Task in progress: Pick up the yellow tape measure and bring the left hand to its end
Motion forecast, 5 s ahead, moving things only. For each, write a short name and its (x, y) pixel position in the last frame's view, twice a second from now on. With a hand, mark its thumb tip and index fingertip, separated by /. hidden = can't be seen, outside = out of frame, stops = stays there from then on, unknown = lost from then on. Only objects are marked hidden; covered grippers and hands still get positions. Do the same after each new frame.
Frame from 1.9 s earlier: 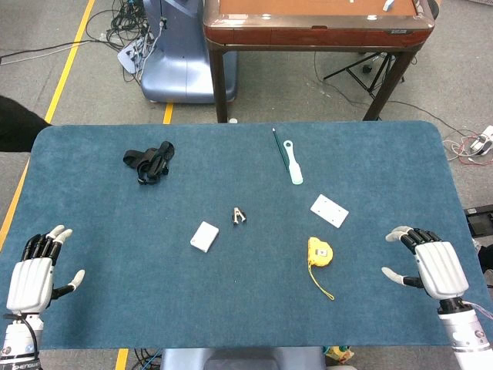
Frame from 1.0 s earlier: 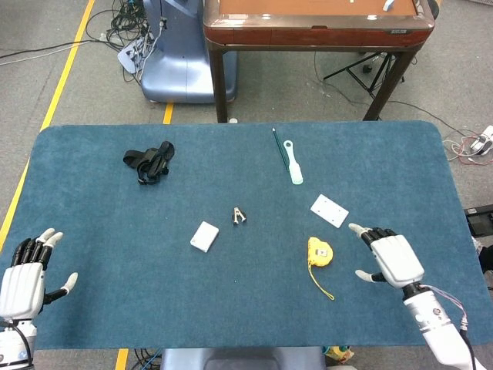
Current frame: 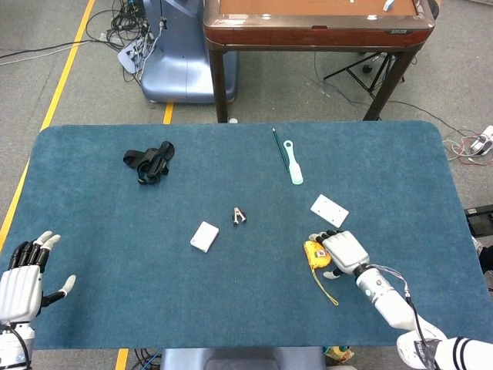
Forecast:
yellow tape measure: (317, 255) (310, 264) (311, 262) (310, 255) (310, 254) (309, 254) (305, 255) (278, 245) (249, 235) (228, 229) (215, 227)
left robot hand: (74, 276)/(59, 236) (72, 277)/(56, 237) (72, 279)/(56, 239) (71, 280)/(56, 240) (71, 280)/(56, 240) (72, 279)/(57, 239) (76, 275)/(61, 235) (108, 253)/(96, 214) (144, 237)/(132, 196) (167, 235)/(153, 192) (178, 234)/(163, 191)
right robot hand: (324, 274)/(310, 237) (306, 281)/(288, 245) (315, 277)/(299, 240) (316, 268)/(301, 232) (313, 269)/(297, 234) (312, 268)/(299, 237) (307, 267)/(296, 239) (280, 257)/(270, 228) (250, 247)/(243, 217) (228, 243)/(223, 211) (215, 241)/(211, 209)

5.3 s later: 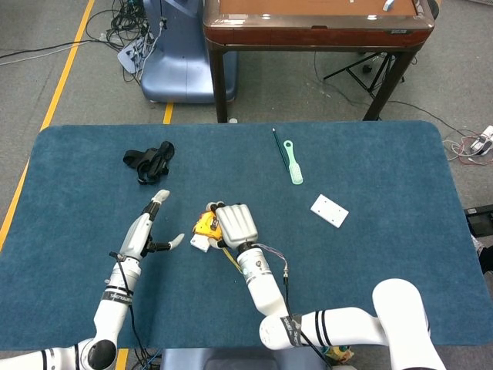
yellow tape measure: (209, 226) (203, 226) (200, 226) (200, 228) (202, 229) (203, 230) (204, 230) (206, 230) (208, 229) (212, 228) (226, 228)
left robot hand: (183, 234)/(169, 192) (187, 234)/(172, 192) (187, 234)/(172, 193) (186, 234)/(170, 193) (183, 232)/(166, 192) (176, 227)/(158, 189) (172, 226)/(165, 202) (163, 224)/(163, 208) (159, 222)/(161, 214) (154, 221)/(157, 217) (143, 222)/(145, 218)
right robot hand: (210, 240)/(206, 208) (203, 239)/(201, 208) (199, 239)/(197, 209) (200, 241)/(197, 211) (202, 242)/(200, 212) (203, 243)/(200, 213) (204, 243)/(201, 213) (205, 242)/(203, 213) (207, 241)/(205, 212) (211, 240)/(209, 211) (225, 241)/(222, 211)

